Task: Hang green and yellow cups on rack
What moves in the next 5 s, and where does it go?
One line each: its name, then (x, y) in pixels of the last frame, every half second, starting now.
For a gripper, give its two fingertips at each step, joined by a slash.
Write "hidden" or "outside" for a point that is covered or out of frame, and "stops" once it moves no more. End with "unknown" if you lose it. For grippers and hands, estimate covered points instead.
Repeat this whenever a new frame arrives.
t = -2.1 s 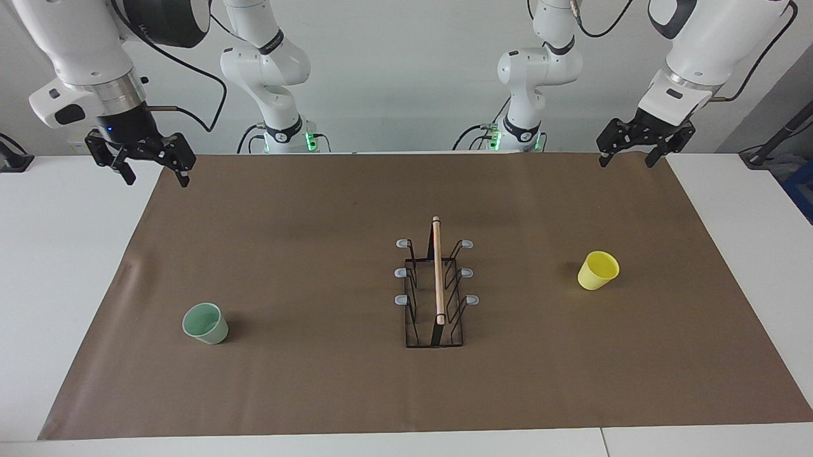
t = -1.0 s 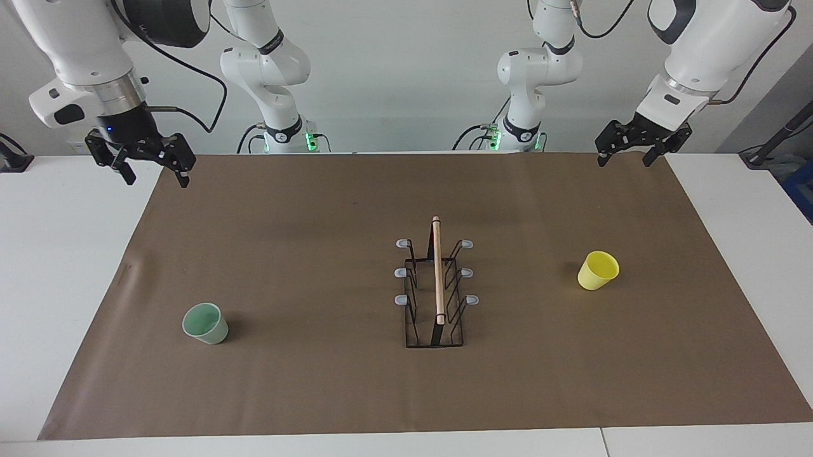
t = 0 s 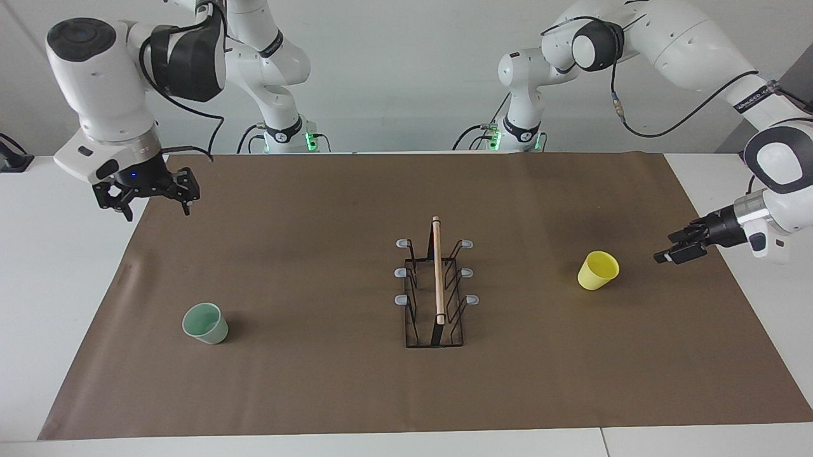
robot's left gripper: (658, 258)/(671, 239) (676, 268)/(657, 242) (658, 248)/(634, 224) (648, 253)/(627, 229) (655, 257)/(629, 231) (638, 262)/(610, 239) (636, 265)/(606, 243) (628, 274)/(598, 252) (618, 279)/(588, 257) (613, 284)/(583, 263) (609, 289)/(579, 267)
robot's right gripper: (132, 217)/(185, 211) (143, 260)/(190, 244) (202, 290)/(229, 264) (228, 309)/(239, 279) (224, 333)/(227, 301) (226, 338)/(228, 306) (223, 344)/(223, 313) (217, 347)/(214, 317) (209, 348)/(205, 318) (207, 349)/(201, 319) (199, 346)/(195, 327)

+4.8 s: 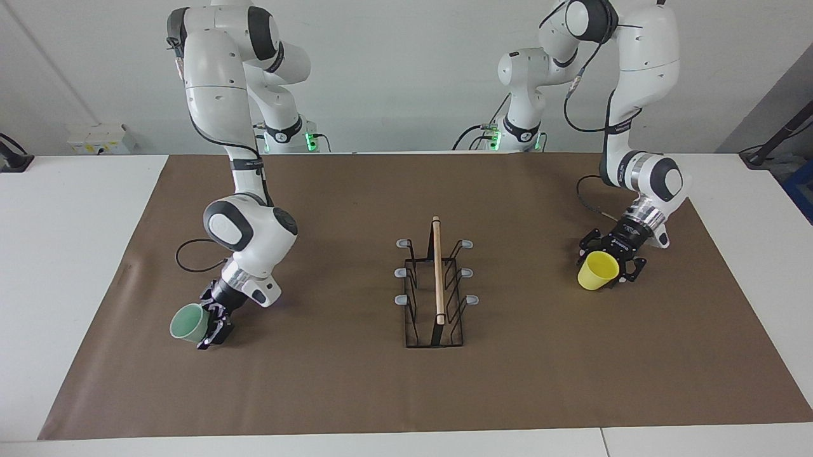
green cup: (192, 324) (189, 323) (192, 320) (217, 303) (252, 287) (287, 278) (286, 274) (303, 264) (345, 252) (379, 243) (393, 240)
yellow cup: (598, 270) (597, 270) (607, 272) (627, 269) (642, 264) (661, 260) (669, 251) (664, 243) (652, 228) (641, 213) (636, 209)
robot's left gripper: (612, 287)/(581, 266) (603, 289)/(579, 272) (613, 291)/(590, 275) (632, 289)/(615, 271) (647, 285)/(637, 267) (666, 281)/(662, 263) (677, 271)/(679, 253) (669, 266)/(675, 245) (657, 246)/(666, 223) (641, 234)/(651, 210) (642, 228)/(653, 203)
robot's right gripper: (201, 348)/(196, 322) (198, 347)/(194, 327) (200, 346)/(199, 326) (219, 327)/(227, 308) (247, 310)/(266, 291) (285, 300)/(308, 279) (290, 297)/(313, 274) (307, 290)/(329, 264) (347, 277)/(369, 253) (385, 265)/(406, 244) (393, 262)/(413, 242)

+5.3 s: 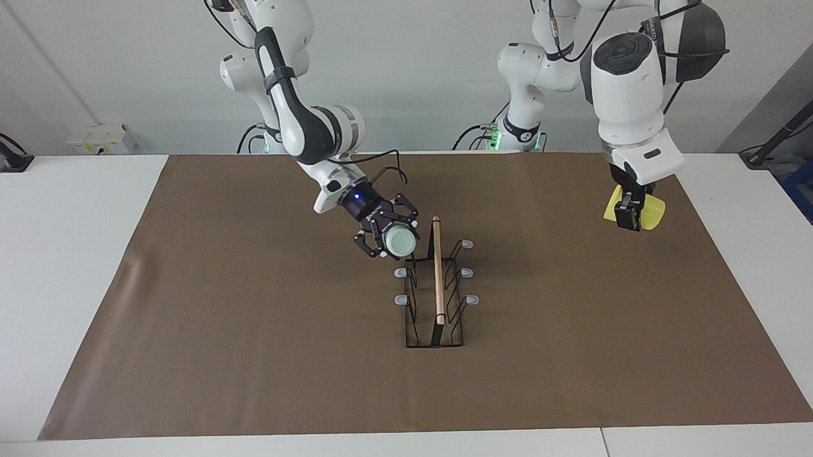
yellow cup: (634, 208) (632, 206) (629, 206) (627, 207) (607, 211) (565, 220) (540, 228) (518, 236) (496, 236) (487, 232) (481, 230)
robot's left gripper: (637, 229)/(648, 204) (635, 226)/(646, 202) (632, 226)/(644, 202) (629, 226)/(640, 202) (615, 228)/(624, 204) (569, 239)/(577, 216) (549, 241)/(557, 219) (520, 255)/(531, 233) (498, 255)/(509, 234) (489, 251)/(501, 230) (484, 248)/(495, 227)
robot's right gripper: (401, 260)/(421, 241) (405, 263)/(424, 244) (408, 272)/(426, 254) (398, 274)/(425, 248) (386, 268)/(415, 245) (368, 254)/(401, 234) (337, 255)/(374, 237) (291, 272)/(331, 256) (240, 290)/(279, 273) (199, 292)/(233, 271) (174, 271)/(207, 240)

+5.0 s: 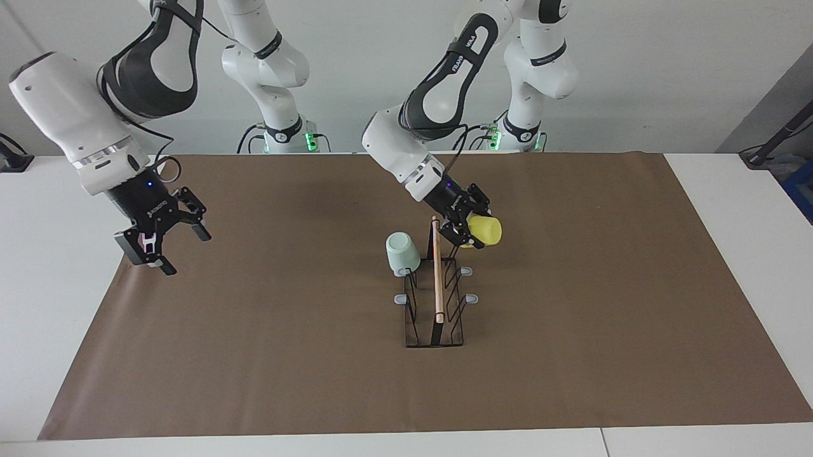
yellow cup: (481, 230) (483, 231) (479, 234) (475, 236) (465, 249) stops
robot's left gripper: (484, 248)/(495, 227) (485, 249)/(496, 229) (480, 251)/(492, 231) (476, 254)/(488, 233) (473, 254)/(486, 233) (469, 255)/(485, 228) (500, 253)/(515, 223) (545, 270)/(557, 240) (587, 279)/(601, 251) (632, 269)/(651, 246) (632, 219)/(668, 210)
robot's right gripper: (174, 271)/(207, 240) (203, 242)/(242, 213) (217, 213)/(259, 195) (214, 185)/(257, 173) (202, 168)/(245, 159) (189, 171)/(234, 167) (197, 181)/(243, 181) (204, 183)/(249, 183) (212, 183)/(258, 182) stops

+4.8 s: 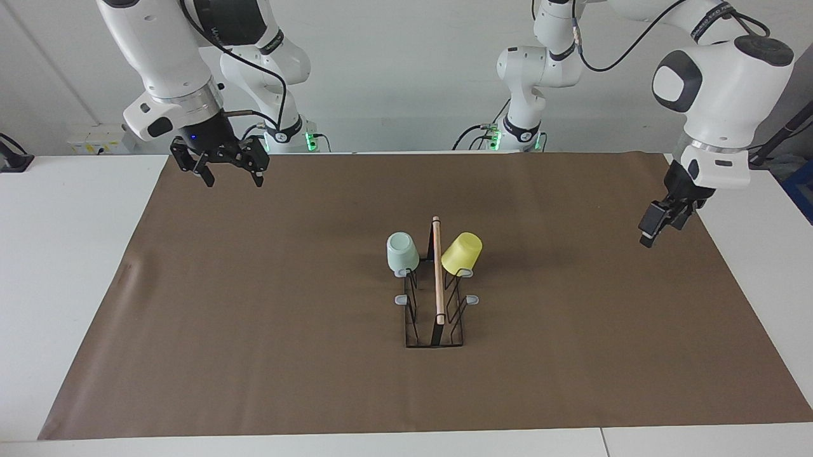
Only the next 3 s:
robot's left gripper: (648, 242)/(676, 226) (605, 185)/(645, 180) (602, 158)/(644, 157) stops

